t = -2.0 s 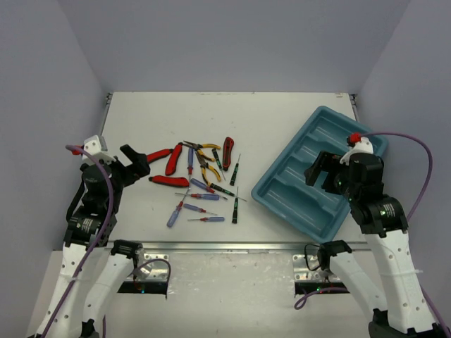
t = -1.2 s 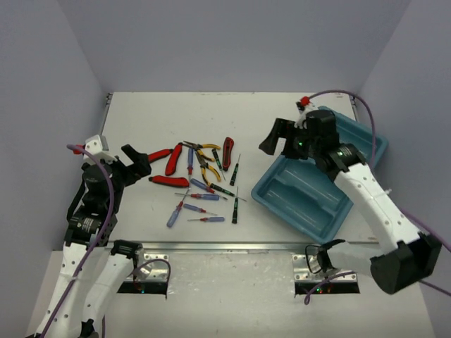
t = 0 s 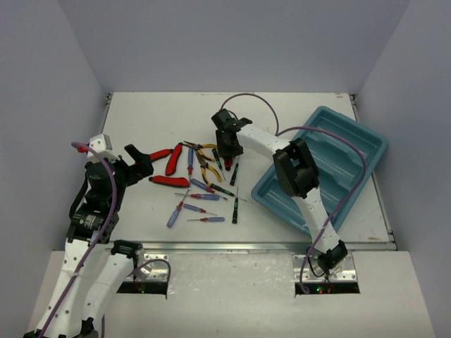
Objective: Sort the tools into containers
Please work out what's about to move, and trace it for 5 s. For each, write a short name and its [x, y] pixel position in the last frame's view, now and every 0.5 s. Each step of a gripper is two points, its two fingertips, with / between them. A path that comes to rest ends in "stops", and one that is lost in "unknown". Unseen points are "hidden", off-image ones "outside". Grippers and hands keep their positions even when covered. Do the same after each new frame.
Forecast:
red and black utility knife: [228, 154] [226, 143] [274, 176] [291, 200] [293, 210] stops
red utility knife: [154, 157] [154, 157] [154, 157] [154, 157] [154, 157] [154, 157] [156, 157] [156, 153] [151, 144] [175, 130] [225, 159]
robot's left gripper: [124, 164]/[149, 156] [124, 164]/[150, 156] [125, 163]/[150, 156] [128, 163]/[153, 156] [129, 169]/[152, 156] [138, 174]/[150, 153] [147, 171]/[154, 154] [145, 162]/[148, 154] [142, 153]/[145, 145] [163, 134]/[167, 126] [210, 159]/[215, 152]
robot's right gripper: [225, 155]/[234, 154] [223, 144]/[228, 143] [267, 175]/[272, 171] [293, 199]/[300, 190] [276, 185]/[296, 167] [274, 176]/[298, 165] [271, 183]/[294, 170] [267, 187]/[289, 173] [268, 189]/[290, 176] [278, 180]/[303, 171] [286, 177]/[312, 169]

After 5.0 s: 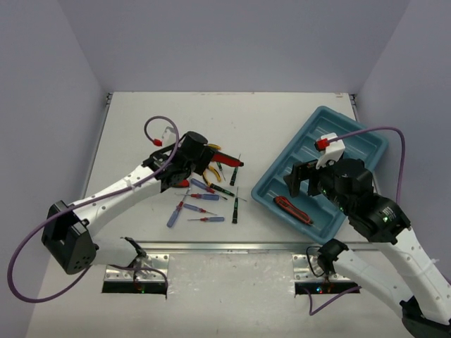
red utility knife: [223, 158] [254, 175] [276, 194] [280, 204] stops
red utility knife: [174, 161] [174, 161] [174, 161] [174, 161] [174, 161] [174, 161] [172, 157] [169, 140] [203, 155] [237, 172] [290, 202]
robot's left gripper: [209, 158]/[214, 151] [243, 174]/[249, 168] [275, 188]/[282, 183] [272, 190]/[292, 178] [170, 148]/[193, 140] [161, 161]/[182, 164] [171, 160]/[176, 160] [169, 136]/[174, 134] [218, 167]/[222, 164] [212, 165]/[226, 155] [161, 164]/[180, 149]
robot's right gripper: [286, 176]/[312, 169] [289, 175]/[316, 167] [292, 175]/[319, 168] [293, 175]/[321, 168] [288, 177]/[314, 167] [271, 191]/[291, 175] [268, 194]/[287, 177] [243, 187]/[258, 176] [214, 180]/[225, 173] [223, 173]/[225, 172] [289, 197]/[291, 194]

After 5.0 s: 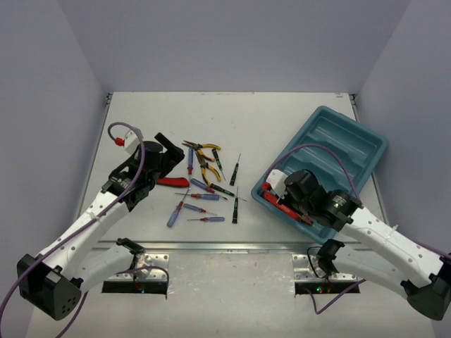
red utility knife: [293, 204] [298, 211] stops
red utility knife: [170, 181] [170, 181] [170, 181] [178, 176] [193, 167] [209, 158] [240, 171] [274, 179] [287, 194] [291, 206] [292, 209]
robot's left gripper: [162, 166]/[181, 151] [160, 178]/[181, 164] [157, 195]/[174, 177] [164, 189]/[174, 176] [168, 173]/[171, 168] [200, 153]/[204, 150] [230, 168]/[234, 166] [209, 163]/[229, 155] [179, 178]/[202, 170] [169, 177]/[193, 171] [168, 165]/[192, 160]
robot's right gripper: [292, 200]/[294, 197] [299, 212]/[311, 190] [287, 201]/[304, 180] [279, 200]/[296, 180] [270, 201]/[287, 181] [230, 190]/[246, 180] [227, 180]/[233, 178] [265, 182]/[268, 180] [302, 196]/[304, 193] [294, 201]/[310, 180] [272, 177]/[297, 166]

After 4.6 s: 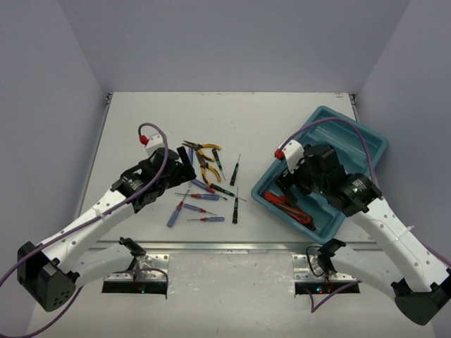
large blue-handled screwdriver: [190, 163] [190, 163] [189, 163] [191, 158] [200, 145] [215, 157] hidden hidden hidden [304, 183] [304, 183]
robot's left gripper: [168, 176]/[192, 170] [171, 158]/[193, 154] [184, 162]/[192, 162] [181, 166]/[184, 166] [200, 142]/[203, 141] [217, 154]/[219, 154] [179, 142]/[201, 135] [174, 169]/[198, 167] [167, 175]/[191, 172] [165, 206]/[188, 200] [167, 216]/[181, 212]
robot's right gripper: [284, 189]/[304, 170] [268, 179]/[290, 169] [265, 188]/[280, 179] [254, 191]/[271, 180] [221, 189]/[232, 178] [207, 174]/[209, 173] [265, 169]/[268, 165] [309, 177]/[311, 174] [301, 173]/[319, 155] [269, 158]/[291, 149] [265, 164]/[283, 155]

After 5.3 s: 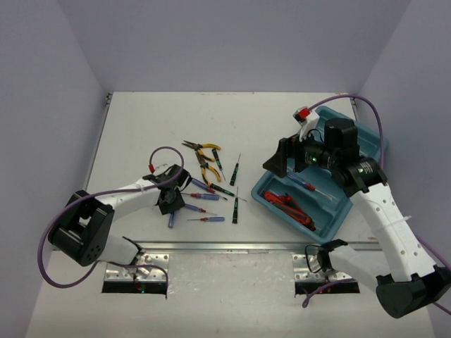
large blue-handled screwdriver: [173, 212] [168, 210] [180, 177] [207, 167] [229, 161] [289, 180] [305, 186] [307, 188] [307, 188] hidden hidden
robot's left gripper: [172, 211]/[178, 209] [166, 207]/[169, 206] [180, 173]/[182, 172] [207, 165]/[208, 165] [203, 164]/[215, 159] [169, 171]/[188, 161] [170, 185]/[190, 181] [163, 181]/[185, 176] [139, 168]/[165, 161] [122, 171]/[147, 159] [128, 171]/[153, 161]
robot's right gripper: [265, 165]/[283, 155] [263, 165]/[280, 156] [235, 186]/[239, 179] [207, 189]/[210, 182] [206, 182]/[208, 180] [291, 177]/[294, 175] [311, 189]/[319, 181] [293, 158]/[318, 146] [251, 162]/[271, 155] [225, 212]/[231, 198] [215, 219]/[218, 210]

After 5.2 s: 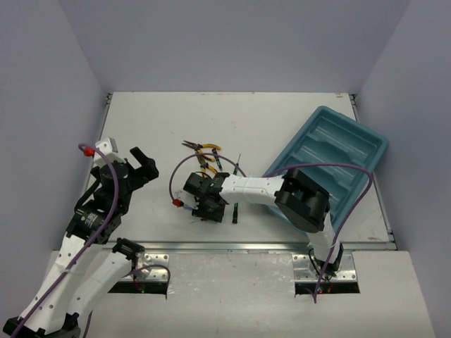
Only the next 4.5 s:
small blue-handled screwdriver: [211, 218] [209, 219] [212, 217] [237, 201] [299, 177] [300, 179] [300, 179] [300, 179] hidden hidden
robot's left gripper: [128, 171]/[153, 161] [128, 171]/[153, 161] [128, 170]/[153, 161] [127, 170]/[153, 161] [131, 170]/[156, 162] [142, 172]/[166, 164] [174, 212]/[194, 198] [182, 216]/[197, 204] [192, 213]/[192, 212] [210, 198]/[211, 197]
robot's right gripper: [216, 221]/[218, 213] [218, 223]/[218, 221] [217, 225]/[217, 223] [243, 194]/[244, 192] [314, 177]/[315, 175] [293, 176]/[312, 160] [277, 164]/[301, 152] [275, 169]/[300, 160] [267, 175]/[288, 164] [225, 214]/[233, 204]

